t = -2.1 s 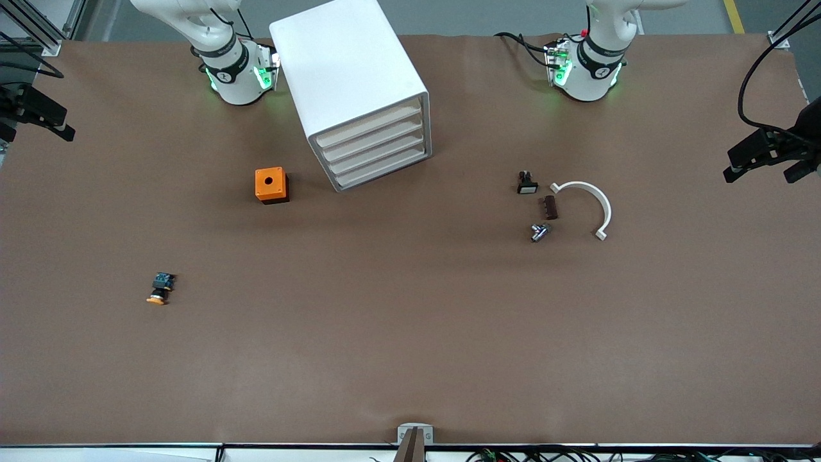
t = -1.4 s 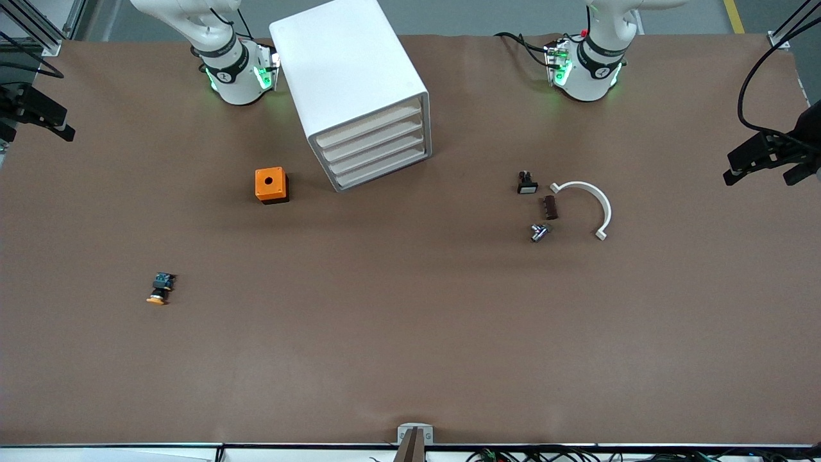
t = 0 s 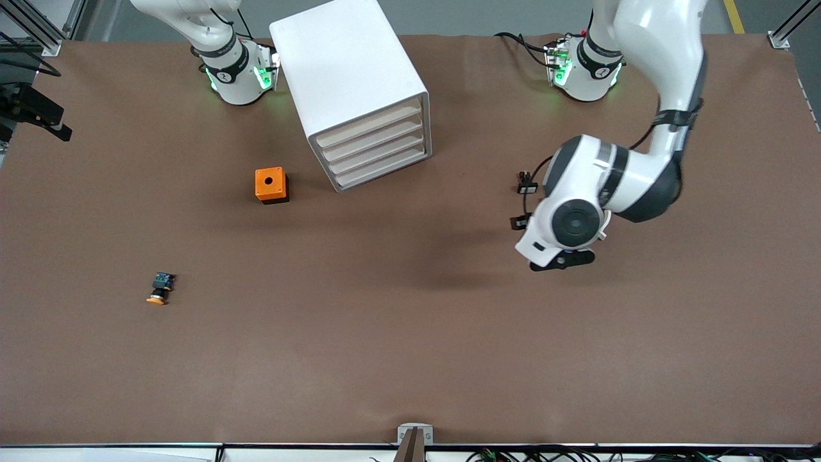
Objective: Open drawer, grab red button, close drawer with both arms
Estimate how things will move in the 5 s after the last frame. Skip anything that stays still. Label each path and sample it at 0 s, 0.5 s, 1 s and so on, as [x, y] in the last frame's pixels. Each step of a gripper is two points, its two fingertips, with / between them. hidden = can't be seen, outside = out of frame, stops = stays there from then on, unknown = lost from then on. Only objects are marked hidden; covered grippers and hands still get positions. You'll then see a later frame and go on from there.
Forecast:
white drawer: [361, 116] [361, 116] [361, 116] [361, 116] [361, 116] [361, 116] [361, 116] [361, 116] [361, 116] [365, 125] [373, 139]
robot's left gripper: [523, 220]/[561, 213] [459, 201]/[487, 180] [433, 190]/[449, 160] [411, 165]/[419, 135] [408, 153]/[410, 127] [407, 142]/[407, 124] [403, 134]/[404, 119] [400, 124]/[400, 115] [399, 119]/[399, 116] [401, 122]/[401, 120] [412, 146]/[411, 143]
robot's right gripper: [13, 137]/[68, 137] [5, 138]/[62, 138] [55, 189]/[104, 189] [67, 193]/[115, 198] [153, 178]/[195, 198] [209, 170]/[244, 197] [229, 167]/[263, 194] [247, 167]/[280, 195] [275, 182]/[306, 208] [316, 186]/[346, 212] [332, 183]/[361, 208]

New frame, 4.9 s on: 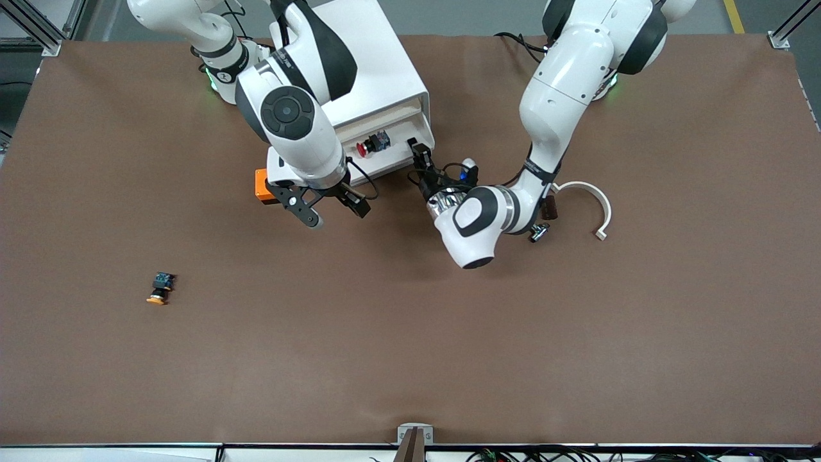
white drawer: [372, 137] [380, 153] stops
red push button with black body: [373, 144] [381, 159] [381, 159] [381, 159] [381, 159] [381, 159] [376, 162] [299, 210] [222, 258] [196, 288] [199, 295]
robot's left gripper: [410, 142]/[410, 139] [418, 159]/[418, 156] [416, 175]/[416, 157] [416, 193]/[425, 165] [421, 217]/[443, 186] [432, 229]/[463, 206] [456, 235]/[491, 215] [440, 235]/[477, 219] [419, 231]/[453, 219] [404, 212]/[438, 200] [386, 190]/[418, 178]
robot's right gripper: [330, 185]/[359, 210] [360, 164]/[389, 188] [367, 156]/[392, 181] [372, 151]/[396, 177] [376, 146]/[399, 170] [382, 153]/[394, 166] [383, 157]/[394, 168] [316, 191]/[331, 200] [219, 245]/[235, 247] [192, 276]/[208, 277] [195, 285]/[211, 285]

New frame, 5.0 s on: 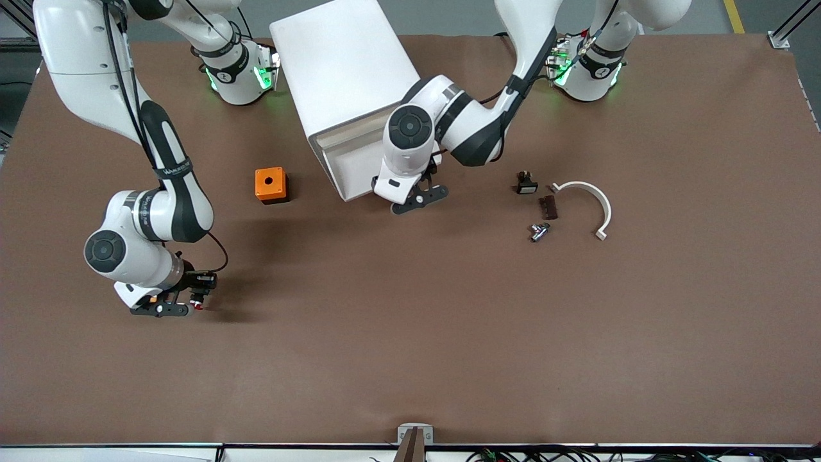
white drawer: [380, 153] [369, 133] [361, 117] stops
robot's left gripper: [385, 190]/[418, 177] [375, 174]/[406, 160] [363, 160]/[394, 145] [361, 159]/[390, 142] [361, 171]/[391, 153] [418, 177]/[456, 159] [538, 154]/[585, 145] [633, 151]/[683, 147] [666, 163]/[714, 160] [692, 185]/[742, 181] [736, 176]/[788, 168]
robot's right gripper: [195, 285]/[211, 285] [197, 284]/[212, 285] [193, 284]/[208, 284] [183, 284]/[207, 285] [170, 280]/[204, 281] [122, 265]/[162, 265] [71, 246]/[117, 247] [37, 231]/[86, 233] [9, 213]/[62, 216] [4, 156]/[57, 158] [24, 148]/[77, 148]

